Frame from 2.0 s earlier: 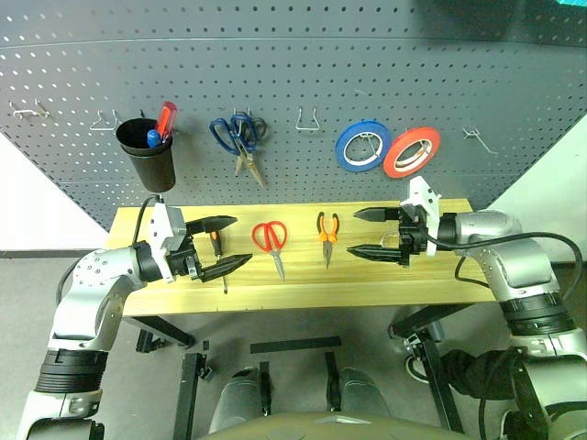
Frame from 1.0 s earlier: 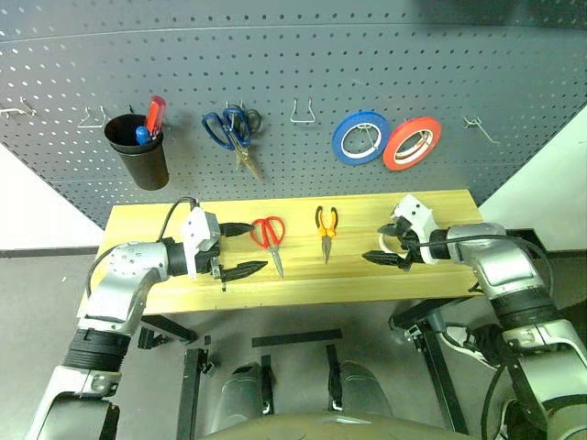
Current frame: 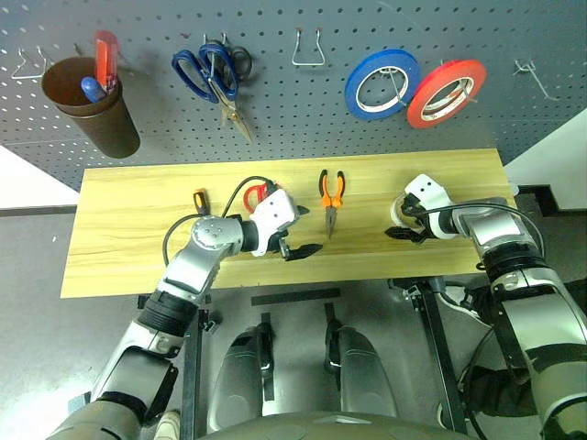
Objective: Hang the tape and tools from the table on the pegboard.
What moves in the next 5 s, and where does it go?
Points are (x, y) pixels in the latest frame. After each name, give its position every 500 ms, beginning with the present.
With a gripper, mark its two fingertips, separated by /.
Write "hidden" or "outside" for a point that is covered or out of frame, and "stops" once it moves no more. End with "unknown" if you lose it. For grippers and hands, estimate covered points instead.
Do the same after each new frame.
white tape roll: (409, 212) (406, 211) (409, 202) (477, 135) (502, 109) (475, 109) (463, 117) (461, 120) (469, 120) (497, 94) (517, 78)
orange-handled pliers: (331, 199) (330, 199) (333, 201) (328, 209) (318, 217) (318, 219) (318, 219) (319, 221) (322, 219) (327, 204) (329, 194)
red-handled scissors: (266, 214) (265, 214) (268, 216) (269, 223) (260, 232) (260, 235) (261, 235) (262, 235) (265, 232) (266, 217) (267, 208)
black and orange screwdriver: (206, 225) (205, 225) (209, 226) (209, 237) (204, 248) (204, 249) (205, 249) (207, 249) (209, 246) (208, 232) (207, 223)
left gripper: (310, 211)/(323, 247) (314, 206)/(329, 241) (306, 196)/(320, 234) (292, 168)/(308, 208) (298, 153)/(313, 194) (293, 151)/(310, 193) (278, 160)/(297, 200) (260, 188)/(278, 221) (243, 205)/(261, 236) (239, 202)/(259, 230) (244, 197)/(265, 224)
right gripper: (402, 211)/(384, 232) (398, 214)/(393, 223) (399, 212)/(392, 218) (457, 151)/(450, 158) (479, 125)/(472, 131) (454, 121)/(448, 126) (434, 137)/(425, 142) (387, 182)/(363, 193) (358, 195)/(331, 205) (346, 190)/(321, 197) (338, 188)/(316, 193)

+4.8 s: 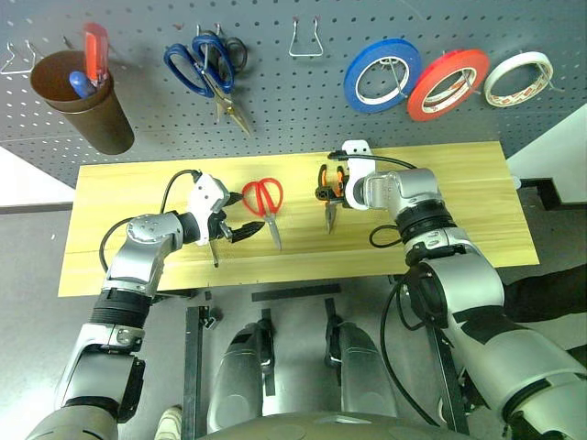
white tape roll: (518, 79) (516, 78) (519, 83) (523, 88) (514, 102) (491, 124) (479, 132) (473, 135) stops
orange-handled pliers: (330, 194) (328, 194) (322, 190) (315, 185) (311, 159) (318, 40) (315, 32) (315, 50) (313, 82) (311, 97) (313, 98)
red-handled scissors: (267, 208) (266, 208) (268, 209) (269, 211) (271, 216) (271, 230) (270, 235) stops
black and orange screwdriver: (207, 223) (205, 223) (207, 223) (208, 224) (210, 227) (214, 239) (214, 244) stops
left gripper: (244, 196)/(265, 223) (244, 197)/(265, 225) (236, 189)/(258, 220) (228, 181)/(251, 215) (214, 162)/(238, 198) (191, 123)/(223, 162) (185, 116)/(220, 155) (184, 118)/(220, 155) (187, 126)/(222, 162) (205, 160)/(237, 186) (237, 207)/(265, 221)
right gripper: (341, 188)/(316, 193) (334, 189)/(315, 192) (328, 185)/(310, 192) (321, 181)/(305, 192) (317, 156)/(303, 170) (329, 37)/(304, 42) (323, 29)/(300, 34) (322, 52)/(299, 58) (341, 53)/(307, 62) (345, 102)/(320, 125) (341, 174)/(333, 205)

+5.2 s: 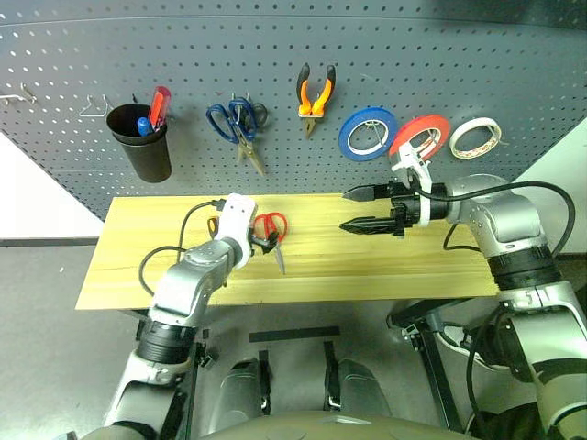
white tape roll: (475, 138) (496, 115) (505, 110) (507, 109) (508, 108) (511, 107) (512, 111) (509, 127) hidden hidden hidden
orange-handled pliers: (315, 98) (318, 70) (323, 60) (323, 58) (324, 57) (325, 55) (329, 60) (334, 78) (333, 88) (331, 91) (330, 95)
red-handled scissors: (273, 238) (271, 225) (272, 221) (273, 220) (272, 219) (276, 212) (279, 183) (253, 155) (252, 140) (260, 138) (265, 138)
black and orange screwdriver: (217, 247) (215, 235) (215, 231) (214, 230) (214, 230) (214, 229) (217, 232) (224, 240) (226, 245) stops
left gripper: (251, 225)/(278, 234) (260, 237)/(298, 244) (259, 229)/(288, 233) (266, 230)/(281, 232) (270, 231)/(276, 232) (271, 226)/(276, 228) (270, 204)/(275, 207) (247, 182)/(252, 186) (245, 167)/(251, 171) (252, 164)/(257, 168) (255, 161)/(261, 165)
right gripper: (342, 195)/(338, 226) (349, 201)/(350, 233) (351, 198)/(351, 232) (355, 195)/(354, 228) (357, 192)/(355, 226) (356, 188)/(354, 222) (352, 171)/(350, 207) (362, 136)/(359, 172) (369, 118)/(366, 156) (375, 115)/(369, 156) (379, 114)/(371, 155)

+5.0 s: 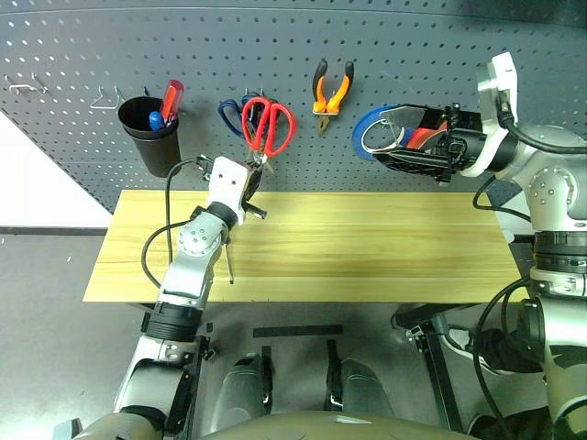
white tape roll: hidden hidden (485, 139) (498, 138) (528, 114) (532, 104) (535, 106) (538, 108) hidden hidden hidden
orange-handled pliers: (330, 95) (324, 96) (323, 97) (334, 92) (345, 54) (341, 43) (345, 45) (349, 51) (344, 76) (339, 102) (333, 101)
red-handled scissors: (265, 138) (256, 138) (253, 136) (260, 130) (260, 104) (249, 97) (252, 97) (258, 101) (264, 118) (270, 135) (263, 137)
black and orange screwdriver: (226, 248) (223, 247) (222, 245) (226, 242) (223, 225) (219, 221) (216, 214) (205, 187) (181, 116) (157, 44) (144, 64)
left gripper: (255, 161)/(261, 165) (214, 177)/(241, 182) (169, 210)/(206, 213) (189, 211)/(225, 212) (197, 215)/(230, 217) (207, 207)/(229, 209) (209, 201)/(219, 202) (199, 175)/(212, 176) (171, 102)/(189, 104) (144, 29)/(166, 32) (121, 39)/(149, 44)
right gripper: (379, 114)/(371, 155) (372, 124)/(365, 165) (337, 154)/(336, 195) (334, 159)/(335, 200) (325, 178)/(327, 216) (332, 185)/(334, 223) (332, 177)/(333, 216) (332, 152)/(331, 191) (339, 109)/(338, 149) (347, 66)/(345, 107) (346, 72)/(342, 113)

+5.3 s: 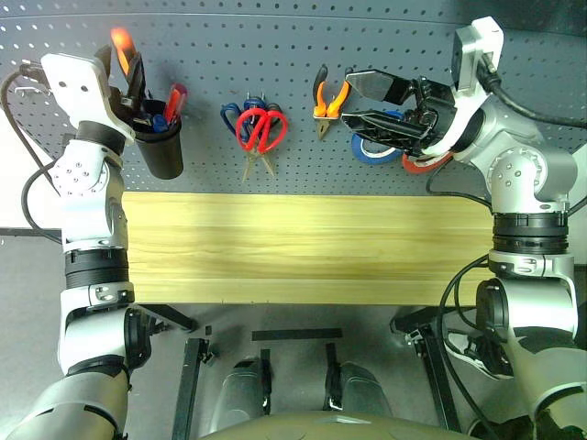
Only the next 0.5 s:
black and orange screwdriver: (137, 76) (150, 109)
left gripper: (107, 45)/(138, 51) (150, 111)/(185, 135)
right gripper: (345, 76)/(340, 116) (338, 118)/(334, 157)

